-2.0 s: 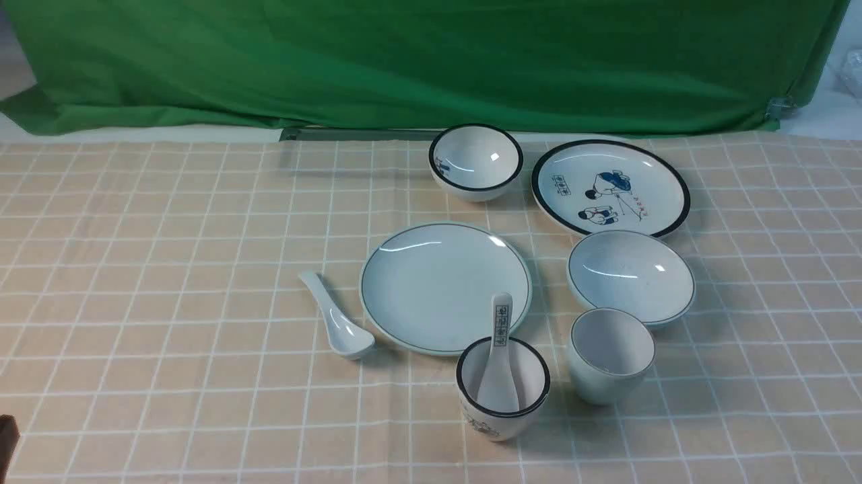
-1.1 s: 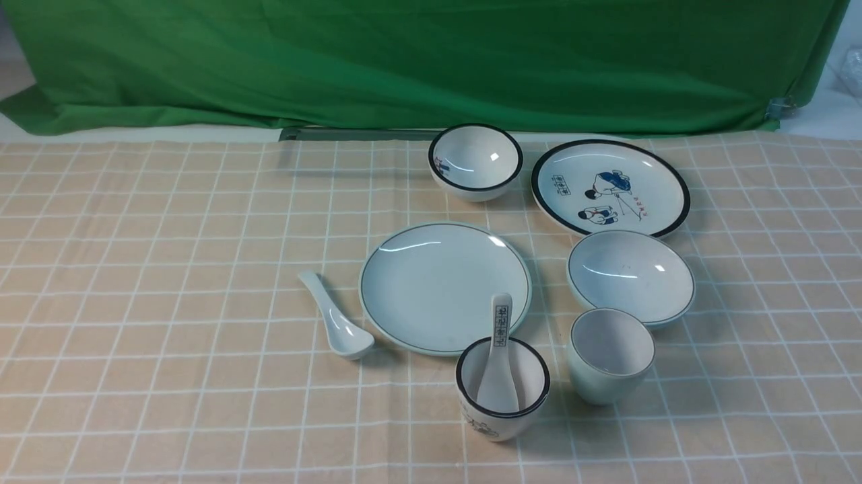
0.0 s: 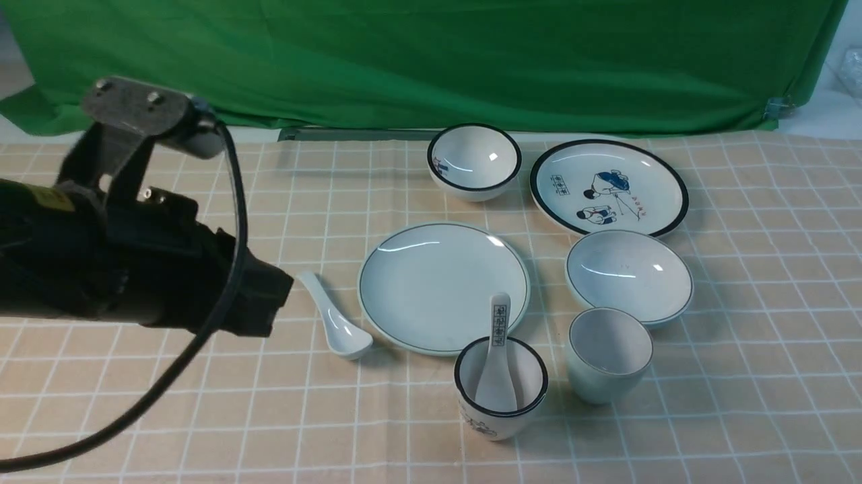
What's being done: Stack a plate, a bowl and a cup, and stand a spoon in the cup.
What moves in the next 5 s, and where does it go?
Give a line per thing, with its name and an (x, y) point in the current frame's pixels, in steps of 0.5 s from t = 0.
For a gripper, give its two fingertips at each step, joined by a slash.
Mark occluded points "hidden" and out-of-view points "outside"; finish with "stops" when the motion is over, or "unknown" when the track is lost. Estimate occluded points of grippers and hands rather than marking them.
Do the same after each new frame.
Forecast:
pale green-rimmed bowl: (630, 278) (630, 278) (630, 278) (570, 269) (510, 259) (458, 257) (440, 278) stops
robot's left gripper: (277, 284)/(277, 284) (234, 269)/(235, 269) (175, 273)/(176, 274) (173, 269)/(174, 269) (172, 267)/(172, 268) (171, 263)/(172, 263) (171, 260)/(171, 261) stops
robot's right gripper: outside (755, 225)/(783, 223) (677, 254)/(708, 257) (670, 278)/(686, 279) (660, 208)/(667, 208) (493, 248)/(499, 247) (472, 254)/(503, 251) (675, 247)/(701, 239) (624, 311)/(661, 313) (634, 281)/(671, 282) (616, 338)/(652, 335)

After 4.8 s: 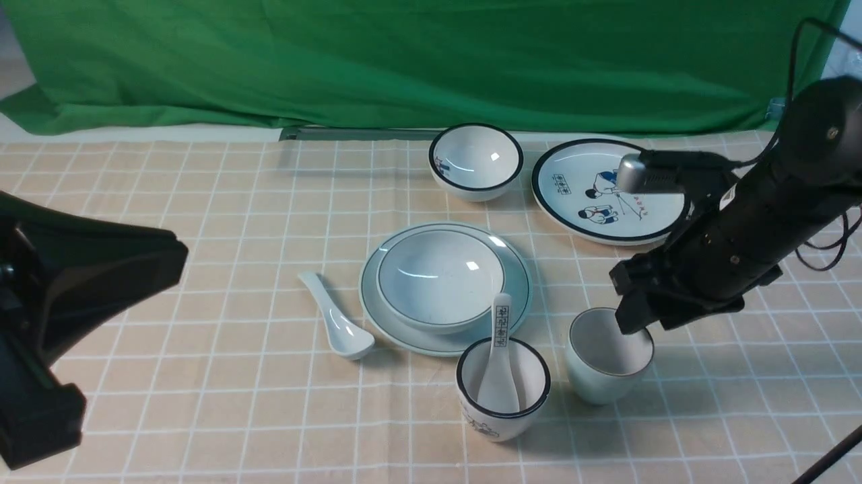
pale green-rimmed cup: (612, 355) (612, 328) (524, 289) (453, 258) (451, 260) stops
plain white ceramic spoon: (338, 319) (338, 319) (338, 319) (338, 319) (338, 319) (338, 319) (338, 319) (335, 320) (310, 332) (349, 224) (443, 153)
robot's left gripper: (169, 257)/(170, 257) (169, 256)/(169, 257) (168, 254)/(168, 255) (167, 253)/(168, 254) (202, 284)/(203, 284) (293, 285)/(296, 286) (275, 287)/(320, 288) (288, 282)/(331, 282) (302, 297)/(313, 298) (349, 128)/(353, 129) (534, 99)/(538, 102)
robot's right gripper: (624, 319)/(662, 316) (629, 321)/(637, 320) (480, 231)/(488, 228) (468, 258)/(483, 254) (472, 182)/(514, 169) (693, 172)/(703, 167) (774, 347)/(787, 338) (784, 345)/(801, 334) (786, 348)/(803, 337) (819, 344)/(839, 332) (848, 324)/outside

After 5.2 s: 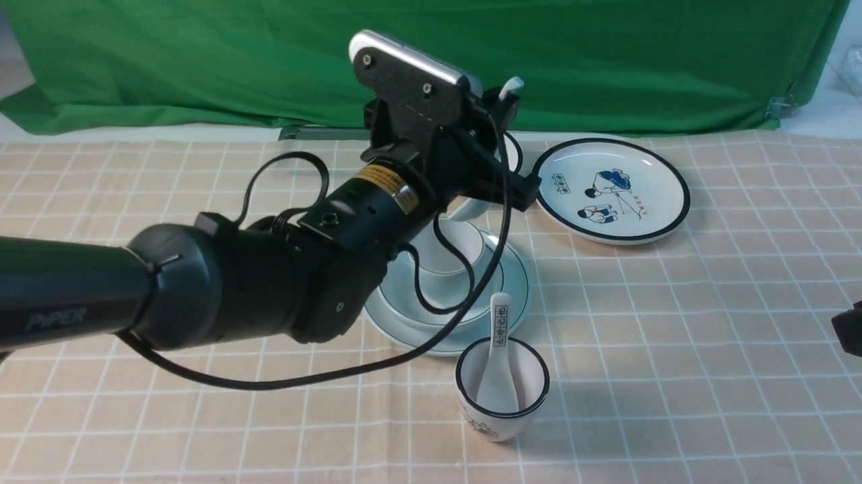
plain white ceramic spoon: (480, 159) (482, 190) (466, 215) (461, 227) stops
robot's left gripper: (512, 102)/(516, 104) (512, 136)/(516, 138) (490, 164)/(500, 169) (440, 120)/(495, 139) (171, 125)/(173, 126) (148, 324)/(149, 325) (189, 421)/(189, 422) (195, 452)/(195, 453) (195, 452)/(196, 453) (195, 452)/(196, 453) (13, 363)/(15, 363)
robot's right gripper: (849, 326)/outside (846, 338)/outside (848, 340)/outside outside outside outside outside outside outside outside outside

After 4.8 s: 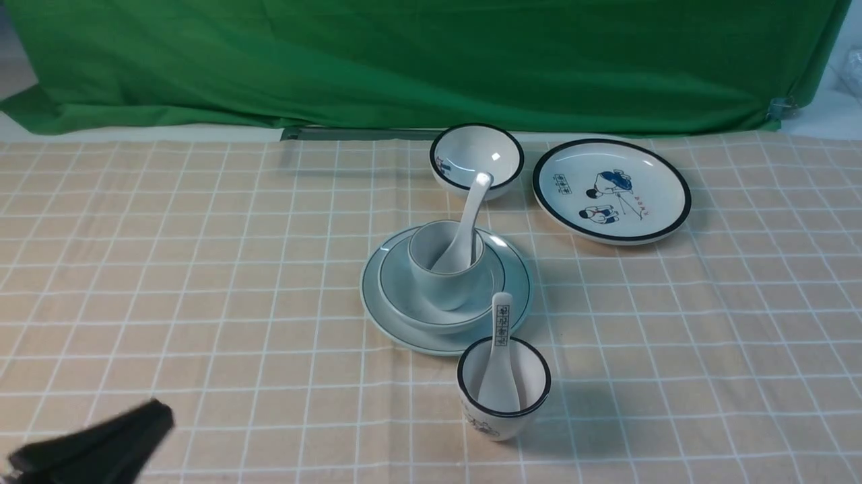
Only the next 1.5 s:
robot's left gripper: (163, 415)/(164, 416) outside stops

